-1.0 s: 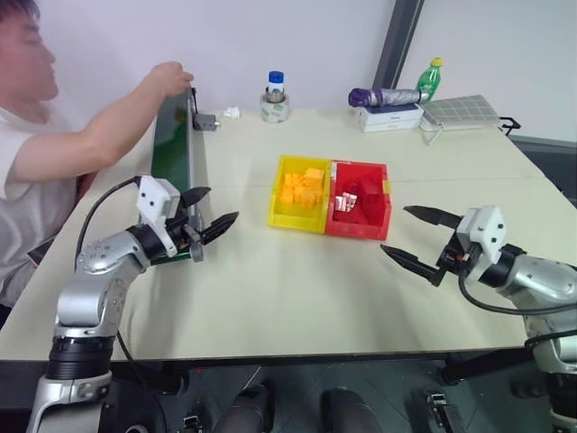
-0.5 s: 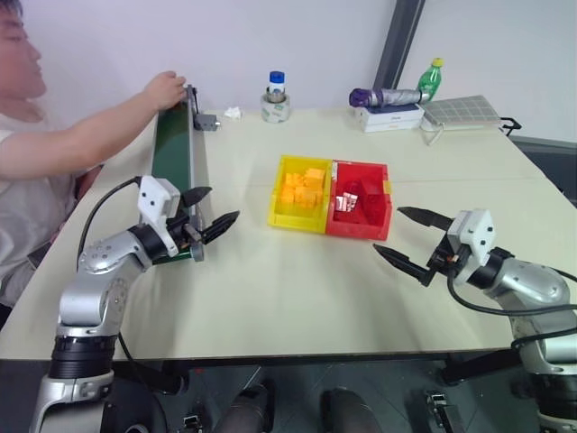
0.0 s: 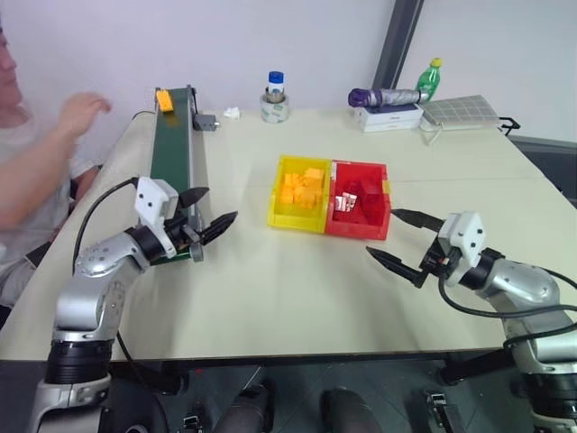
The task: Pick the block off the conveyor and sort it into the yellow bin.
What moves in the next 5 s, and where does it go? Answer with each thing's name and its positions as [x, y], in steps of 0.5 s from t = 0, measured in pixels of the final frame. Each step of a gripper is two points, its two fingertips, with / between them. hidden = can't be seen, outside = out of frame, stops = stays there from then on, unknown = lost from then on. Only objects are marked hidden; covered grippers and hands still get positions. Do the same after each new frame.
orange-yellow block: [164, 100] [166, 110] [167, 120] [170, 131] [170, 143] [169, 157] [166, 173] [163, 186] [165, 198] [284, 153] [309, 206]
left gripper: [209, 188]/[237, 212] [178, 198]/[215, 214] [147, 209]/[192, 216] [137, 212]/[186, 214] [135, 213]/[183, 213] [131, 209]/[180, 209] [128, 196]/[172, 193] [142, 189]/[171, 180] [154, 194]/[178, 189] [279, 145]/[305, 143] [301, 147]/[345, 150]
right gripper: [390, 211]/[365, 246] [383, 209]/[359, 245] [375, 207]/[353, 243] [374, 208]/[352, 245] [380, 213]/[358, 249] [391, 220]/[369, 254] [397, 221]/[374, 255] [400, 221]/[378, 254] [400, 217]/[377, 252] [394, 216]/[371, 251] [400, 226]/[375, 260]

